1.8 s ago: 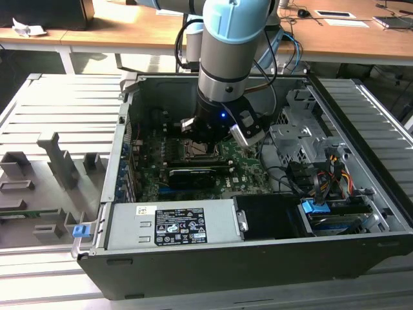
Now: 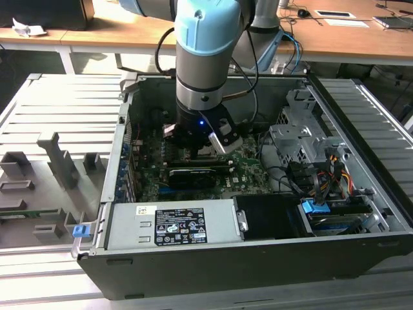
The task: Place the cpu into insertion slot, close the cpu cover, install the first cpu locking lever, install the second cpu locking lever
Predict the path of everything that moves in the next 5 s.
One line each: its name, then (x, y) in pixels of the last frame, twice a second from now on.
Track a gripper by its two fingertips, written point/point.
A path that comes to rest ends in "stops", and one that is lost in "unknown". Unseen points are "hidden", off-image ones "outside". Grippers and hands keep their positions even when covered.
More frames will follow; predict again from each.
gripper: (195, 155)/(195, 155) (193, 157)/(192, 157) (190, 157)/(189, 157) (187, 157)/(187, 157) (183, 157)/(183, 157) stops

